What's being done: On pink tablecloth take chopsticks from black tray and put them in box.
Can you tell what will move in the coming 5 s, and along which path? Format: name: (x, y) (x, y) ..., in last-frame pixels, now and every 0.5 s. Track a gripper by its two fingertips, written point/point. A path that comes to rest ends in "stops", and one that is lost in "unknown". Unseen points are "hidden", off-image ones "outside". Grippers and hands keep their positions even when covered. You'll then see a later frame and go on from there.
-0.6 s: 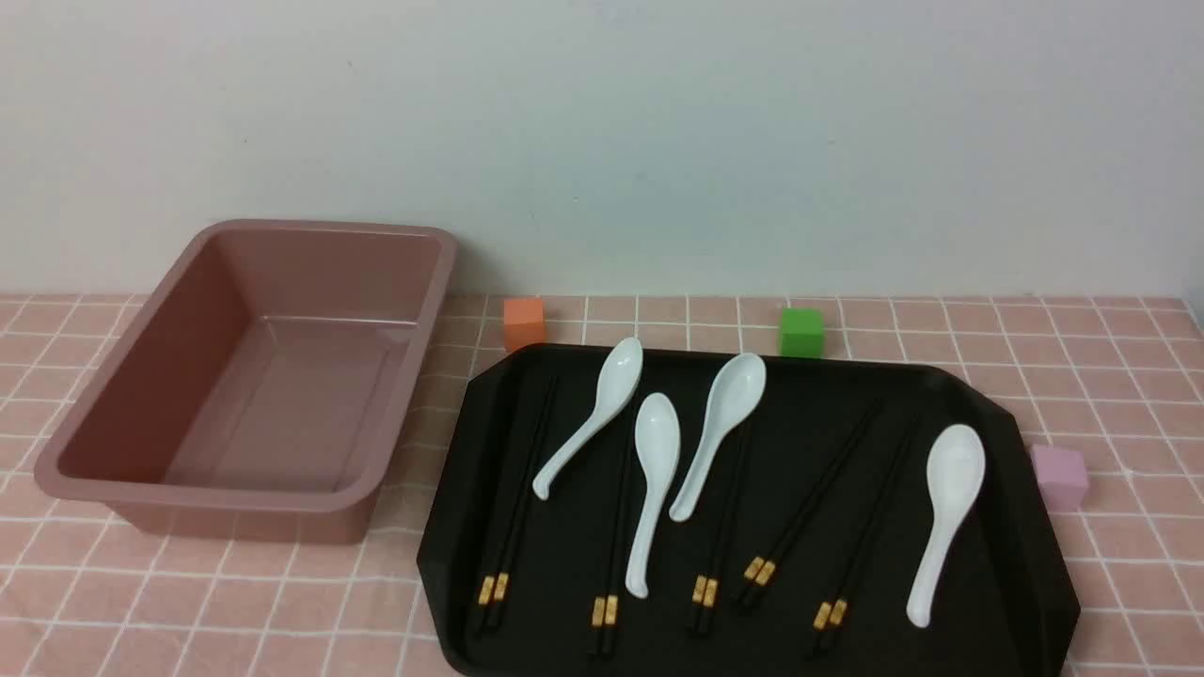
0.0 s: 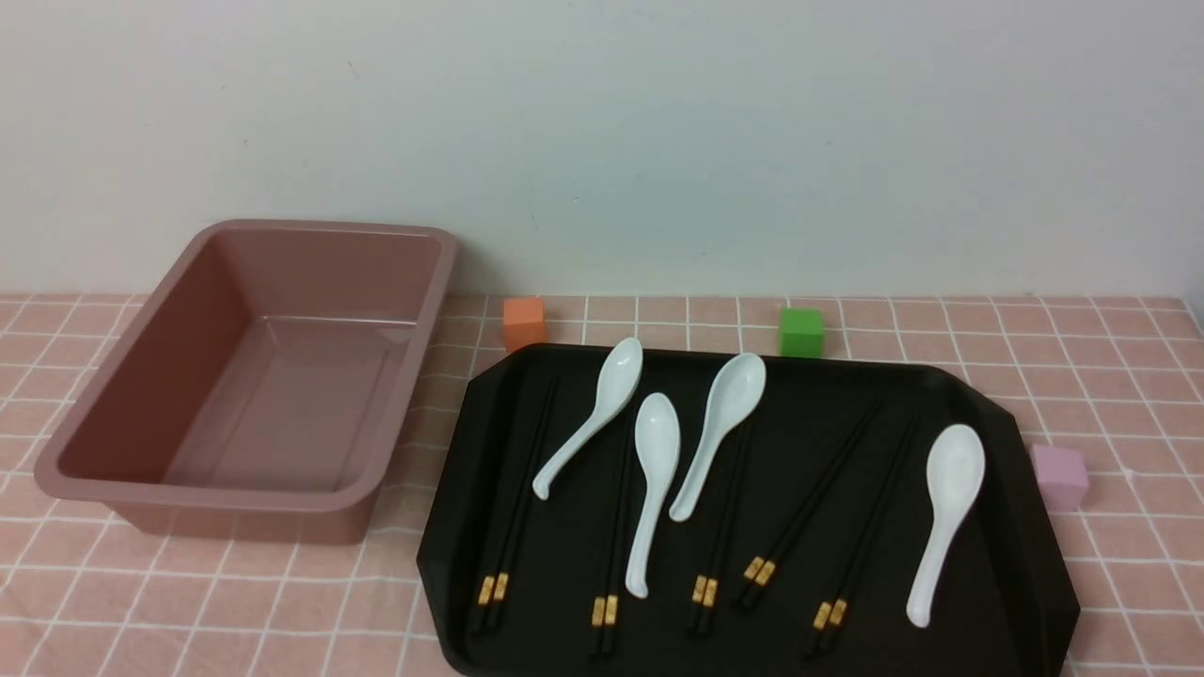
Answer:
pair of black chopsticks with gold bands: (515, 508) (515, 508) (515, 508) (515, 508) (515, 508) (515, 508) (515, 508) (520, 507) (529, 506) (521, 472) (361, 290)
robot's left gripper: outside outside outside (209, 524)/(209, 524) (521, 577)/(521, 577) (494, 560)/(531, 571) (491, 547)/(533, 560) (499, 547)/(540, 560) (510, 555)/(529, 558) (502, 513)/(521, 515) (340, 350)/(363, 351)

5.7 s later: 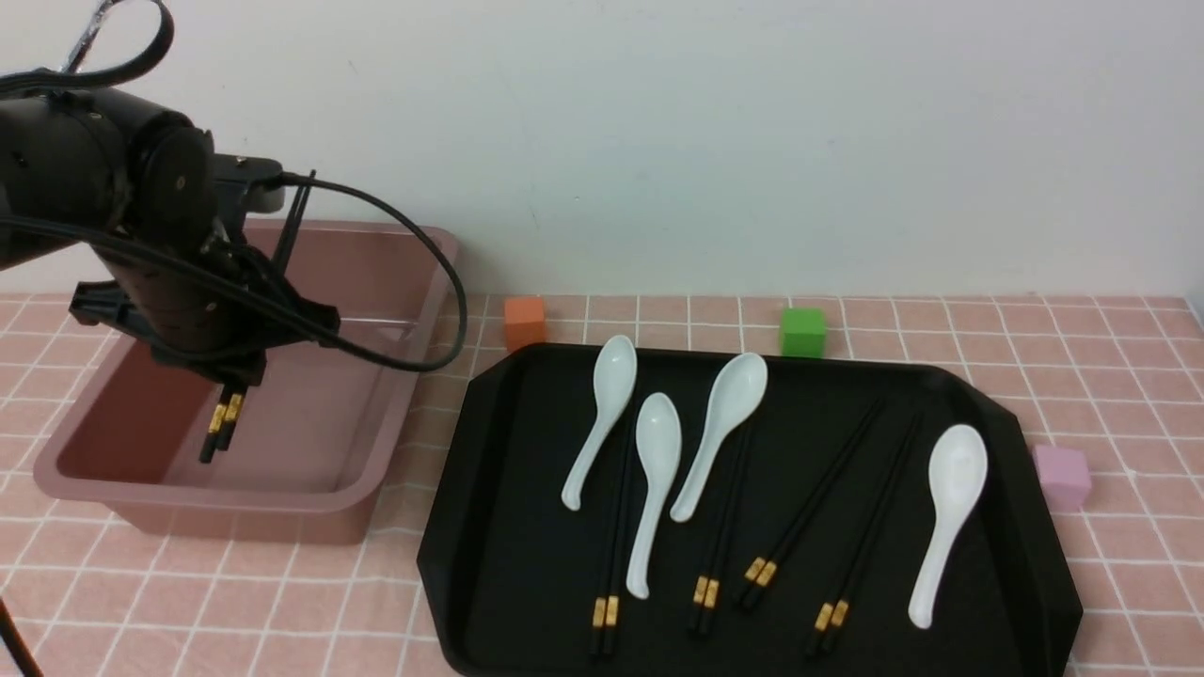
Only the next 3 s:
pair of black chopsticks with gold bands: (262, 318) (299, 385) (314, 412) stops
robot's left gripper: (237, 373)/(260, 374) (182, 315)/(245, 318) (79, 291)/(79, 291) outside outside outside outside

